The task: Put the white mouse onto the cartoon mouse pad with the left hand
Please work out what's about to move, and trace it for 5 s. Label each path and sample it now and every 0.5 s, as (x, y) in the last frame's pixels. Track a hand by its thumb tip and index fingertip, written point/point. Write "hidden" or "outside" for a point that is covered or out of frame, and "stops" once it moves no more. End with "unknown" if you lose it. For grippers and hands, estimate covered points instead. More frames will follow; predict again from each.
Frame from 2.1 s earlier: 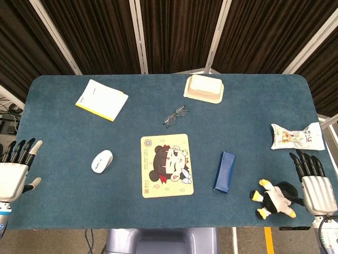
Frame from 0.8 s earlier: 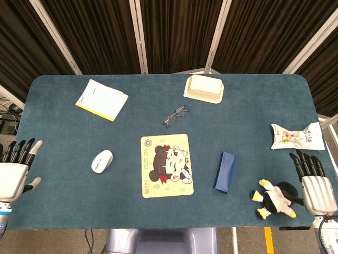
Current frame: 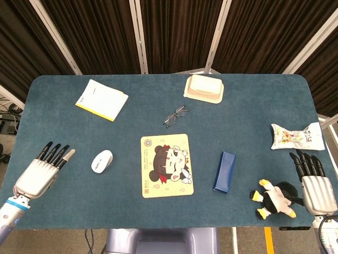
white computer mouse: (102, 161) (102, 161) (102, 161) (102, 161) (101, 160) (99, 159) (96, 158) stops
left robot hand: (56, 176)/(74, 150) (75, 175)/(91, 158) (95, 176)/(107, 169) (100, 175)/(112, 169) (101, 173)/(111, 168) (99, 171)/(107, 166) (95, 169)/(102, 161) (94, 167)/(103, 160) (89, 167)/(99, 139) (89, 167)/(94, 140) (92, 167)/(96, 144)

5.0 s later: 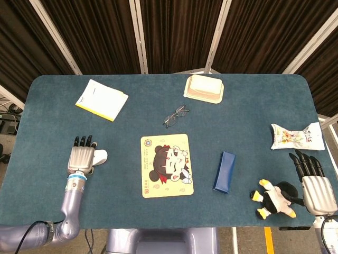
white computer mouse: (96, 158) (96, 158) (97, 157) (105, 152) (126, 150) (150, 155) (163, 164) (168, 171) (171, 172) (173, 170) (173, 169)
left robot hand: (92, 167)/(96, 144) (93, 167)/(95, 145) (95, 166)/(98, 146) (100, 162)/(107, 141) (121, 159)/(131, 141) (145, 163)/(157, 151) (156, 170)/(170, 166) (161, 174)/(175, 174) (164, 174)/(182, 172) (166, 171)/(185, 166) (152, 167)/(170, 155)

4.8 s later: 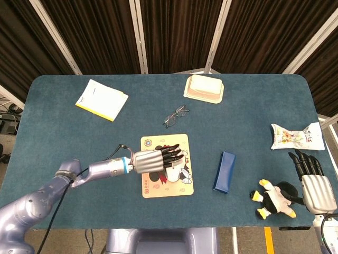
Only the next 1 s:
left robot hand: (165, 169)/(182, 161) (131, 162)/(151, 145) (75, 164)/(89, 137)

